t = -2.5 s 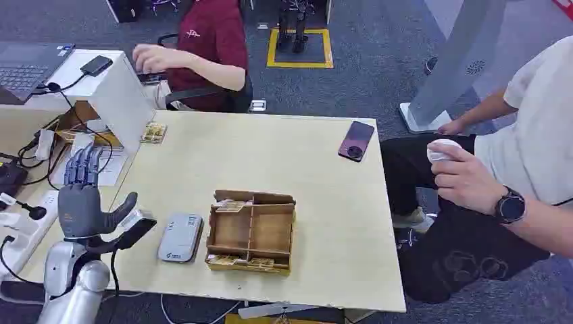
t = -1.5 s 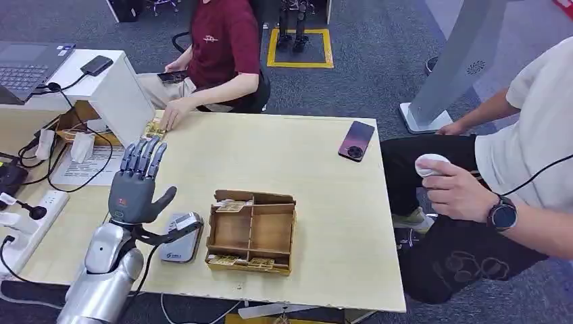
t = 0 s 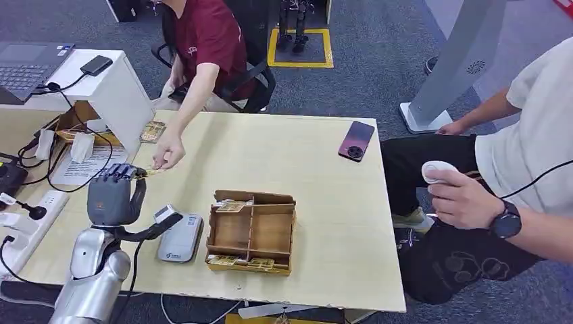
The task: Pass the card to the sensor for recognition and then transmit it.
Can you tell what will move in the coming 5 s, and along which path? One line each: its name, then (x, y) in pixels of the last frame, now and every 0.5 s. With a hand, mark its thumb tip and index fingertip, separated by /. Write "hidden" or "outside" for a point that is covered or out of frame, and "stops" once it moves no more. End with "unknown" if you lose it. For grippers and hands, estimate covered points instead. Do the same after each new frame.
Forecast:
yellow printed card: (148, 172) (145, 183) (158, 217) (165, 236) (171, 222) (167, 223) (157, 221) (143, 197) (128, 172) (120, 154) (124, 148)
white handheld controller: (441, 175) (483, 180) (536, 191) (495, 194) (466, 213) (461, 226) (452, 226) (440, 208) (427, 191) (443, 177) (500, 167)
robot hand: (142, 178)/(141, 170) (137, 184)/(133, 176) (149, 218)/(142, 210) (154, 237)/(153, 227) (159, 228)/(158, 214) (161, 226)/(154, 215) (157, 226)/(148, 214) (139, 199)/(128, 190) (121, 173)/(108, 166) (114, 159)/(95, 149) (123, 164)/(94, 142)
right hand of person in maroon: (155, 159)/(156, 168) (159, 140)/(155, 154) (150, 127)/(148, 142) (143, 126)/(141, 140) (143, 128)/(141, 141) (144, 128)/(143, 141) (145, 127)/(143, 140) (142, 125)/(143, 137) (139, 123)/(143, 134) (138, 125)/(142, 134) (137, 132)/(140, 139)
left hand of person in maroon: (173, 85)/(170, 92) (174, 89)/(172, 98) (171, 85)/(169, 93) (165, 73)/(164, 81) (158, 70)/(156, 78) outside outside outside outside (135, 69)/(137, 76) outside
right hand of person in white: (449, 170)/(426, 174) (485, 169)/(457, 178) (538, 181)/(505, 188) (495, 183)/(470, 194) (466, 201)/(446, 215) (458, 214)/(441, 230) (450, 214)/(434, 228) (441, 197)/(422, 210) (432, 180)/(410, 192) (448, 166)/(425, 175) (504, 158)/(479, 159)

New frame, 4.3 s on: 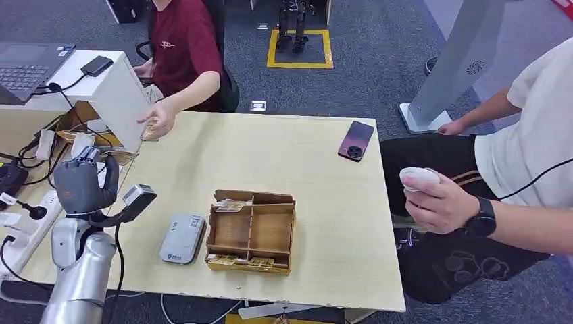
yellow printed card: (119, 157) (122, 150) (126, 144) (138, 137) (150, 132) stops
white handheld controller: (420, 181) (477, 171) (535, 160) (551, 163) (549, 170) (524, 174) (512, 171) (501, 169) (494, 173) (494, 175) (518, 148)
robot hand: (110, 158)/(96, 151) (119, 162)/(94, 145) (128, 166)/(93, 138) (175, 228)/(152, 189) (221, 291)/(217, 245) (222, 294)/(232, 256) (218, 285)/(231, 249) (223, 281)/(234, 244) (226, 275)/(235, 237) (226, 270)/(233, 239) (226, 265)/(228, 248)
right hand of person in maroon: (138, 122)/(143, 132) (137, 129)/(141, 137) (137, 136)/(138, 142) (144, 128)/(145, 136) (150, 118)/(151, 130) (149, 118)/(151, 132) (149, 117)/(154, 132) (149, 113)/(151, 127) (152, 114)/(157, 133) (144, 123)/(143, 141) (139, 133)/(141, 144)
left hand of person in maroon: (135, 69)/(137, 76) outside outside outside (83, 35)/(82, 44) (92, 41)/(94, 48) (97, 45)/(99, 50) (98, 43)/(97, 49) (101, 40)/(100, 48) (100, 40)/(100, 47) outside
right hand of person in white: (426, 170)/(403, 181) (482, 161)/(457, 165) (537, 152)/(512, 150) (550, 157)/(525, 153) (546, 164)/(522, 161) (524, 168)/(500, 166) (516, 167)/(492, 165) (507, 166)/(483, 163) (499, 169)/(476, 168) (498, 171)/(476, 171) (522, 145)/(498, 145)

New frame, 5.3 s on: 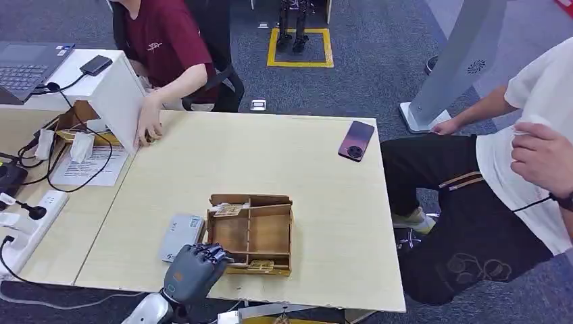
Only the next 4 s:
yellow printed card: (220, 258) (205, 220) (190, 181) (177, 155) (168, 146) (159, 137) (154, 133) stops
white handheld controller: (535, 129) (488, 137) (441, 145) (419, 170) (435, 219) (450, 268) hidden hidden hidden
robot hand: (226, 262)/(224, 253) (208, 223)/(207, 213) (191, 183)/(190, 172) (177, 160)/(174, 143) (171, 160)/(160, 131) (165, 161)/(145, 119) outside outside outside
right hand of person in maroon: (137, 140)/(143, 145) (147, 134)/(153, 140) (156, 128)/(163, 135) (162, 125)/(169, 133) (163, 128)/(167, 136) (163, 130)/(165, 138) (160, 129)/(163, 139) (155, 126)/(160, 139) (151, 124)/(157, 139)
right hand of person in white: (540, 126)/(515, 126) (494, 134)/(470, 136) (448, 142)/(425, 145) (424, 164)/(405, 173) (432, 208)/(425, 226) (440, 251)/(444, 280) outside outside outside

